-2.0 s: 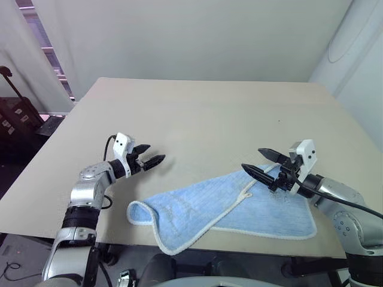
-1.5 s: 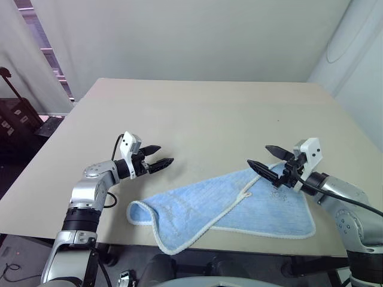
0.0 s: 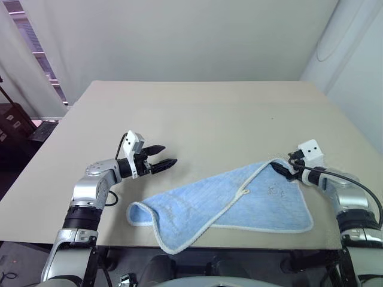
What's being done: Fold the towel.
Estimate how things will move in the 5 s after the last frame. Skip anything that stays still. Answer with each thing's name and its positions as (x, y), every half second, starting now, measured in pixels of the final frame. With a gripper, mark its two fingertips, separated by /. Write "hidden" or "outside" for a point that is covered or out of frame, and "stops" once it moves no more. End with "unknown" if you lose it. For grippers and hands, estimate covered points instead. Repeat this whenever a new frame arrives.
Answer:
light blue towel: (224, 206) (224, 206) (224, 206) (224, 206) (224, 206) (224, 206) (236, 169) (244, 155) (250, 147) (253, 146) (254, 146)
left gripper: (177, 160)/(166, 147) (177, 160)/(166, 147) (177, 160)/(165, 147) (176, 160)/(165, 147) (175, 160)/(163, 147) (174, 161)/(163, 148) (174, 159)/(163, 146) (192, 162)/(186, 140) (222, 188)/(221, 161) (235, 208)/(234, 181) (233, 220)/(235, 193)
right gripper: (271, 163)/(282, 161) (276, 164)/(287, 161) (282, 165)/(292, 161) (284, 165)/(293, 161) (276, 165)/(283, 160) (276, 166)/(278, 163) (299, 102)/(300, 99) (298, 90)/(299, 88) (307, 83)/(309, 81) (311, 86)/(312, 84) (311, 88)/(312, 87)

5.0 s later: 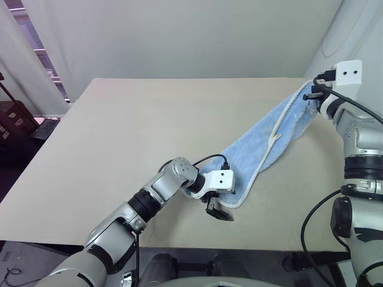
light blue towel: (254, 146) (256, 148) (253, 141) (239, 111) (237, 107) (224, 142) (214, 173) (215, 175) stops
left gripper: (233, 220)/(235, 193) (234, 214)/(236, 196) (221, 180)/(221, 177) (169, 81)/(169, 79) (160, 82)/(160, 79) (142, 119)/(141, 117) (129, 162)/(128, 159) (144, 149)/(142, 148) (143, 159)/(141, 156) (149, 161)/(144, 153) (159, 161)/(153, 148)
right gripper: (311, 88)/(312, 87) (314, 91)/(315, 89) (318, 93)/(319, 91) (330, 91)/(331, 89) (317, 88)/(319, 86) (309, 142)/(311, 140) (303, 188)/(306, 186) (293, 172)/(296, 171) (284, 175)/(288, 173) (288, 184)/(295, 188) (300, 198)/(301, 211)

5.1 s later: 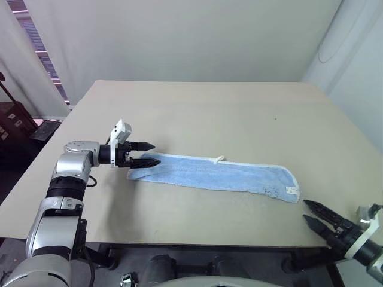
light blue towel: (215, 177) (203, 173) (197, 173) (199, 174) (203, 175) (206, 173) (209, 172) (212, 172) (200, 171) (190, 172) (191, 172)
left gripper: (161, 161)/(155, 147) (167, 171)/(162, 155) (168, 174)/(163, 158) (168, 173)/(163, 157) (169, 174)/(164, 158) (168, 174)/(163, 158) (168, 175)/(163, 158) (168, 173)/(163, 157) (169, 173)/(163, 157) (168, 175)/(163, 158) (179, 162)/(174, 150)
right gripper: (303, 200)/(303, 215) (287, 184)/(287, 201) (273, 171)/(277, 190) (271, 171)/(275, 190) (267, 182)/(272, 198) (275, 180)/(279, 190) (283, 177)/(286, 182) (278, 172)/(281, 175) (242, 164)/(244, 166) (210, 173)/(215, 173) (214, 169)/(222, 165)

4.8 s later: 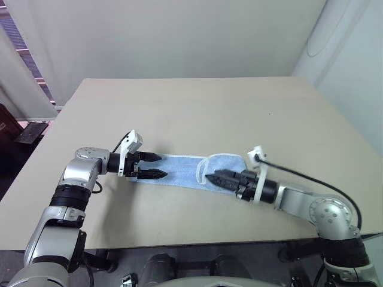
left gripper: (168, 175)/(162, 158) (195, 143)/(193, 136) (227, 173)/(226, 172) (203, 170)/(200, 165) (179, 166)/(173, 159) (156, 165)/(149, 164) (142, 169)/(134, 177) (134, 168)/(126, 180) (125, 172)/(119, 183) (133, 173)/(127, 186) (139, 170)/(133, 184)
right gripper: (205, 176)/(214, 172) (227, 158)/(233, 154) (229, 168)/(232, 167) (228, 162)/(231, 162) (228, 156)/(231, 156) (224, 152)/(227, 153) (221, 151)/(224, 152) (221, 153)/(224, 154) (216, 154)/(219, 154) (218, 154)/(221, 154) (220, 154)/(223, 155)

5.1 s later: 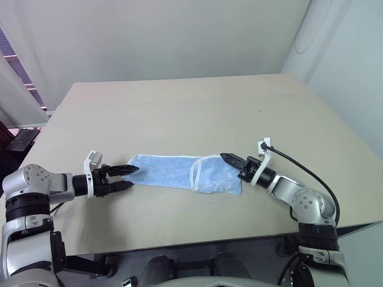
light blue towel: (184, 173) (187, 172) (191, 171) (200, 171) (209, 172) (216, 173) stops
left gripper: (139, 169)/(133, 184) (141, 165)/(137, 173) (143, 159)/(141, 163) (166, 160)/(163, 161) (200, 175)/(198, 174) (230, 187)/(228, 185) (238, 184)/(232, 176) (223, 165)/(224, 155) (208, 167)/(205, 154) (211, 161)/(207, 146) (210, 170)/(208, 168)
right gripper: (220, 154)/(223, 155) (222, 156)/(225, 157) (224, 158)/(227, 159) (233, 160)/(236, 161) (252, 162)/(254, 163) (267, 164)/(269, 164) (266, 163)/(268, 163) (262, 161)/(264, 161) (259, 158)/(262, 158) (224, 138)/(227, 137) (224, 162)/(227, 161)

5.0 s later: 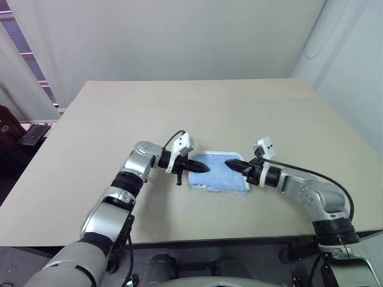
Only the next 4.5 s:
light blue towel: (218, 172) (218, 172) (218, 172) (216, 172) (211, 172) (208, 170) (208, 167) (242, 130) (327, 147) (315, 140)
left gripper: (210, 170)/(208, 168) (213, 175)/(211, 174) (198, 168)/(195, 161) (185, 169)/(179, 155) (183, 172)/(176, 158) (183, 172)/(176, 158) (183, 170)/(176, 156) (183, 168)/(175, 155) (188, 165)/(181, 152) (186, 167)/(178, 154)
right gripper: (224, 162)/(227, 161) (229, 171)/(232, 170) (241, 166)/(246, 165) (244, 166)/(249, 169) (229, 166)/(237, 174) (217, 167)/(226, 174) (218, 166)/(222, 169) (253, 130)/(255, 133) (329, 145)/(330, 148) (316, 137)/(318, 141)

